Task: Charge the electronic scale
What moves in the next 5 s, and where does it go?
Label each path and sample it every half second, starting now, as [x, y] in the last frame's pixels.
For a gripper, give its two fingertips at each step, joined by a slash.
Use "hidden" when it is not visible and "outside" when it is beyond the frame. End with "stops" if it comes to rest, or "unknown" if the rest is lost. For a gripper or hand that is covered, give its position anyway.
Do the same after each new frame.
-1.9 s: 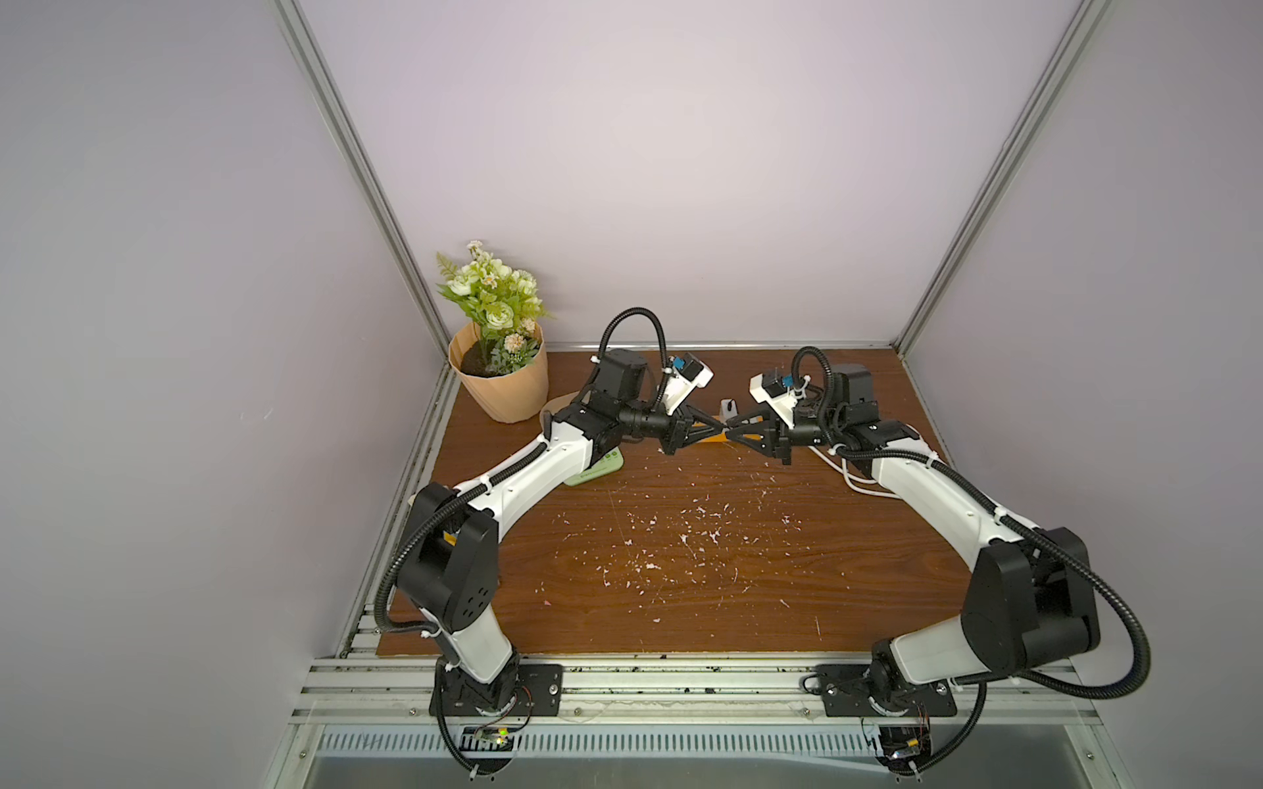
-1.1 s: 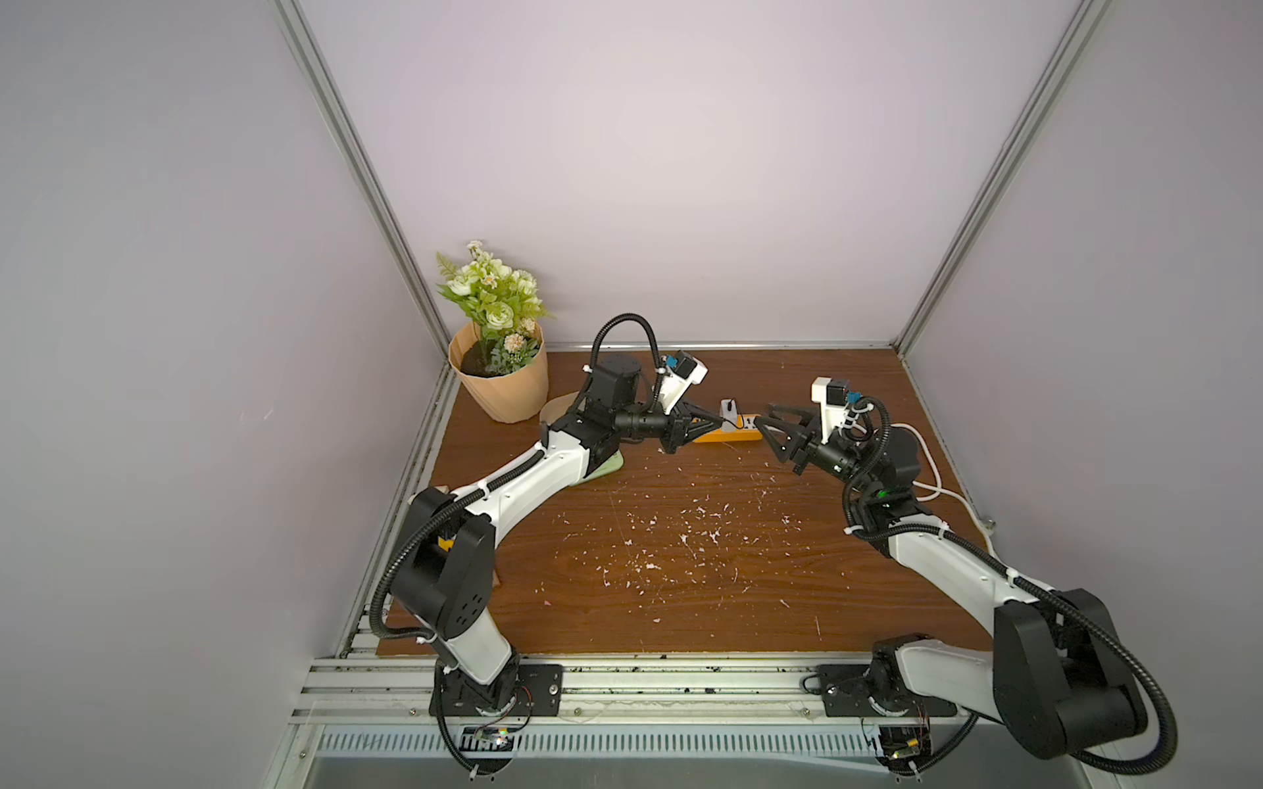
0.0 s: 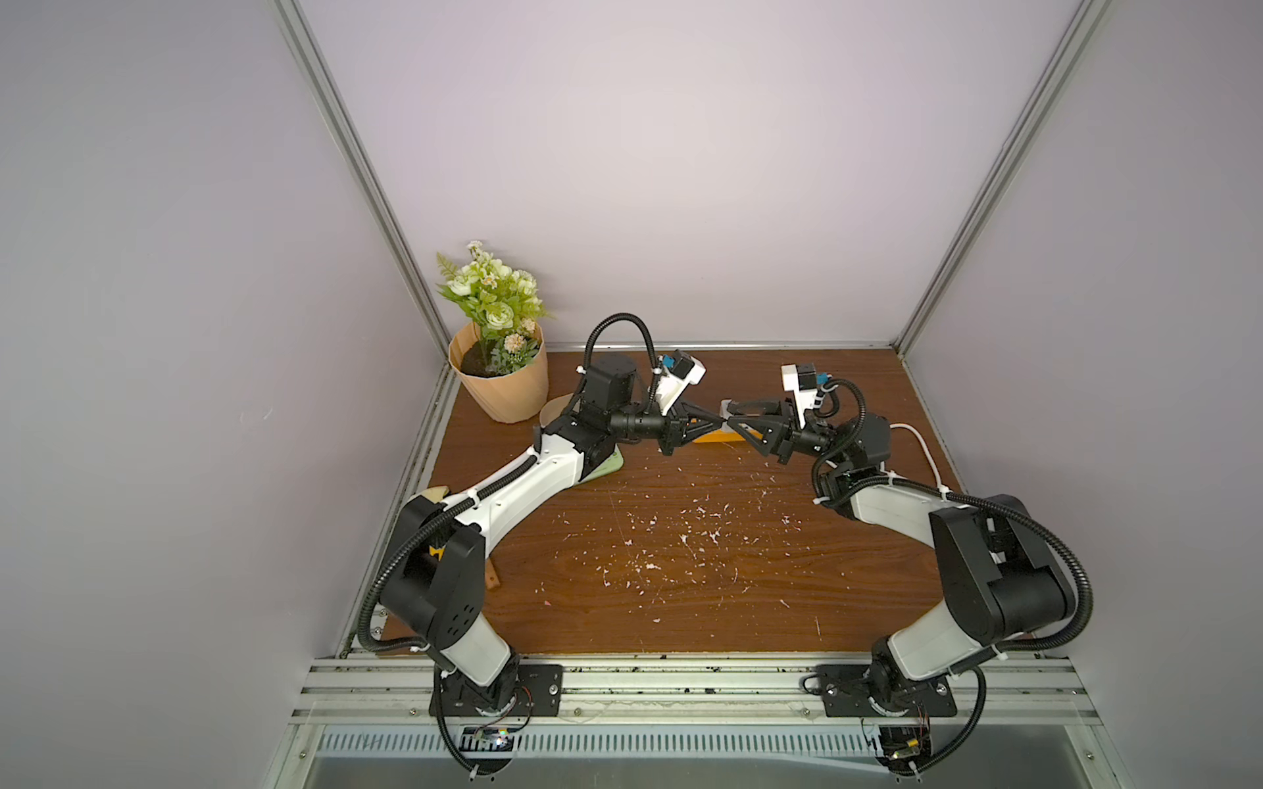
robot's left gripper: [720, 422]/[721, 424] [721, 424]/[723, 426] [722, 425]/[723, 427] [723, 422]/[724, 424] [723, 423]/[724, 425] [722, 423]/[723, 426] [722, 423]/[723, 425] [693, 402]/[712, 425] [541, 426]/[574, 414] [535, 441]/[560, 430] [550, 429]/[552, 428]

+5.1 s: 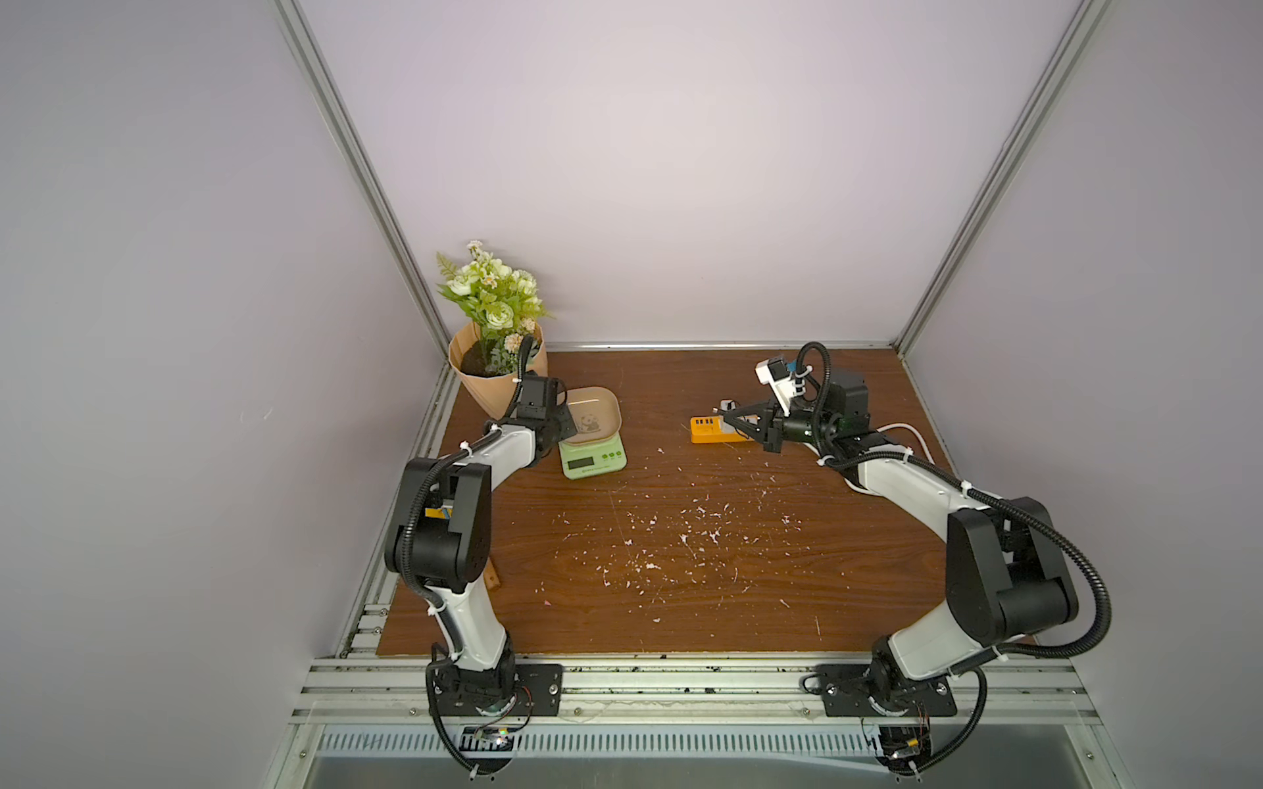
green electronic scale with beige bowl: [590, 432] [625, 413] [657, 400] [674, 397] stops
thin black charging cable: [734, 416] [737, 426] [736, 436] stops
robot's left gripper: [555, 423]/[556, 423] [596, 404]/[598, 404] [627, 379]/[628, 379] [641, 374]/[642, 374] stops
robot's right gripper: [726, 417]/[726, 416] [729, 437]/[730, 437] [724, 437]/[725, 437] stops

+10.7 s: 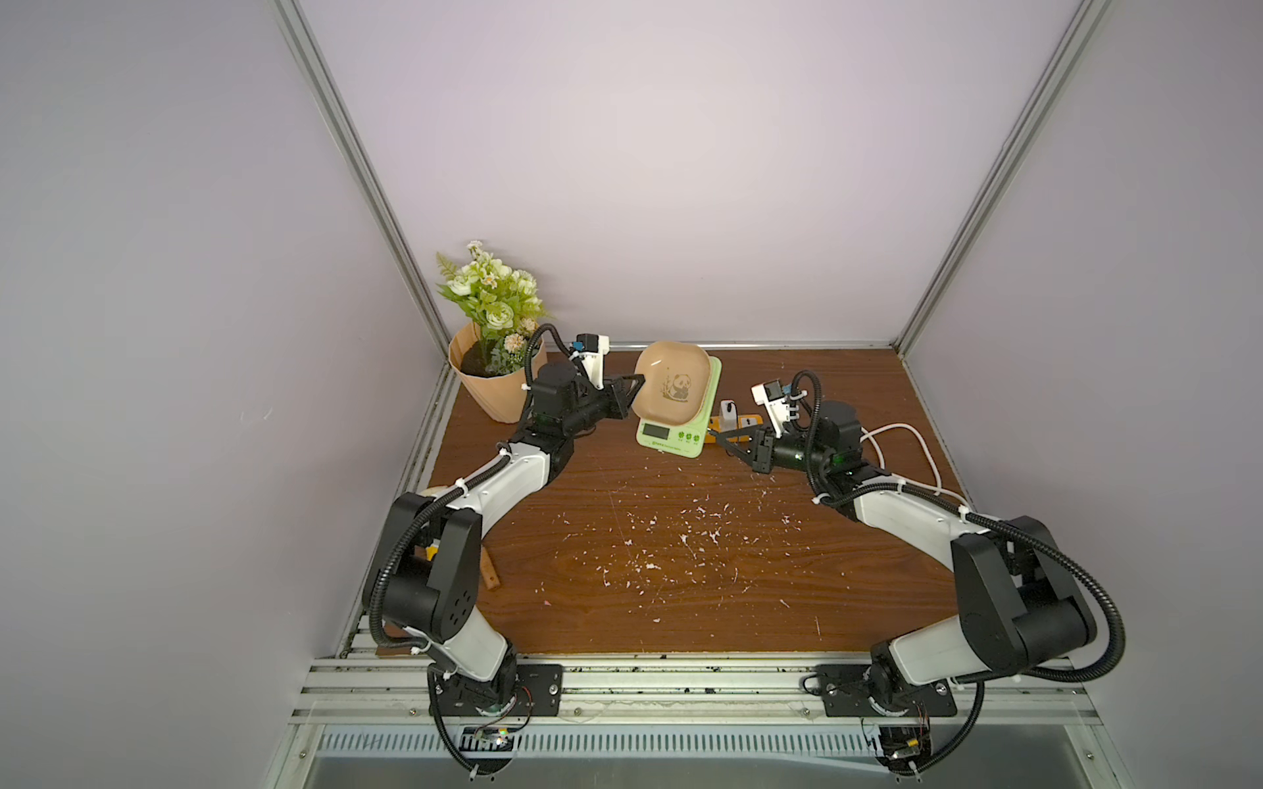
green electronic scale with beige bowl: [675, 398] [675, 400] [674, 401] [673, 404] [676, 411] [674, 425] [667, 447] stops
robot's left gripper: [643, 378]/[644, 378] [643, 379]/[644, 379] [642, 379]/[643, 379] [642, 380]/[643, 380] [644, 381]/[645, 381] [642, 398]/[643, 398] [634, 432]/[636, 431] [625, 440]/[627, 440] [625, 429]/[644, 422] [531, 408]/[578, 394] [469, 452]/[517, 438]
robot's right gripper: [717, 438]/[717, 438] [716, 440]/[716, 440] [715, 441]/[715, 440] [713, 442]/[713, 442] [712, 445]/[712, 445] [713, 448]/[721, 442] [733, 430]/[745, 425] [753, 415]/[766, 413] [770, 413]/[786, 411] [843, 418]/[877, 427] [855, 452]/[903, 467]

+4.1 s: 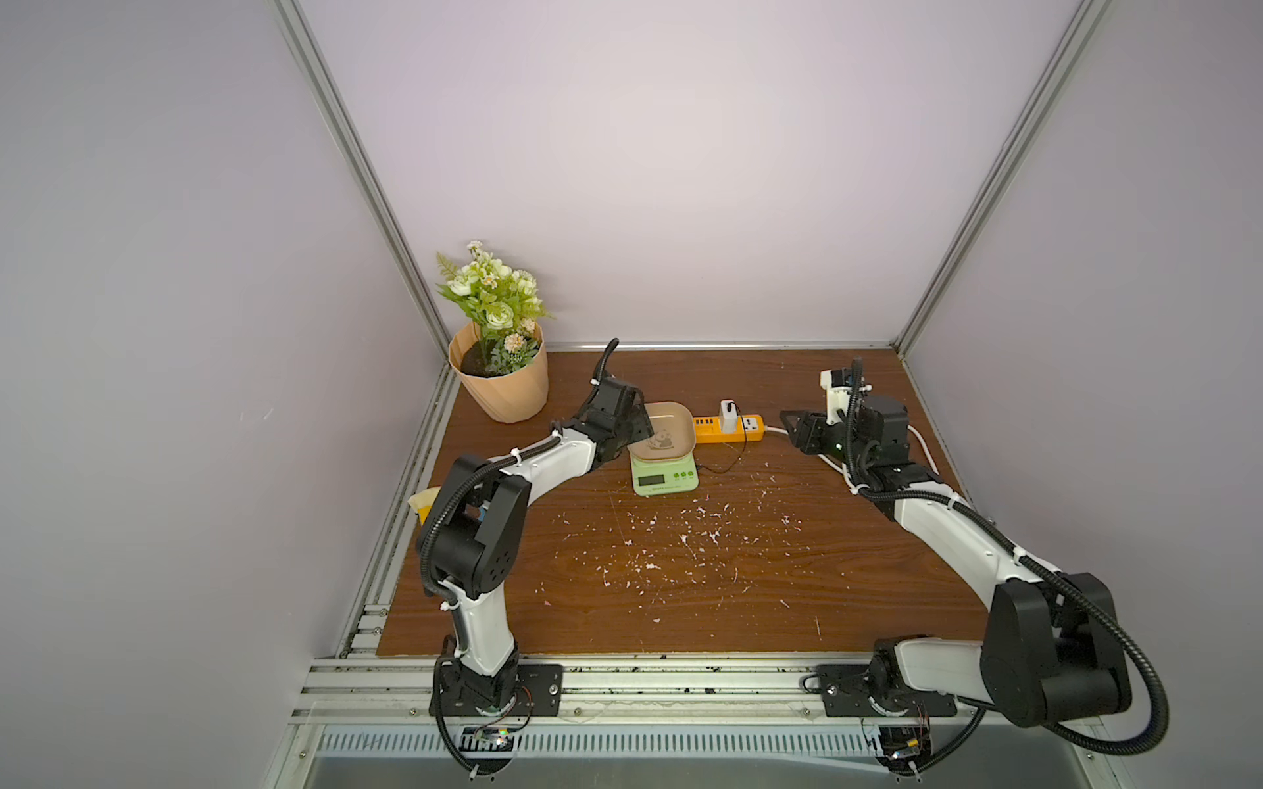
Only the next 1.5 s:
robot's left gripper: [619, 426]/[646, 417] [502, 429]/[549, 414] [470, 454]/[518, 442] [487, 466]/[535, 460]
robot's right gripper: [783, 410]/[801, 409] [852, 427]/[889, 439] [854, 447]/[902, 461] [830, 453]/[878, 457]

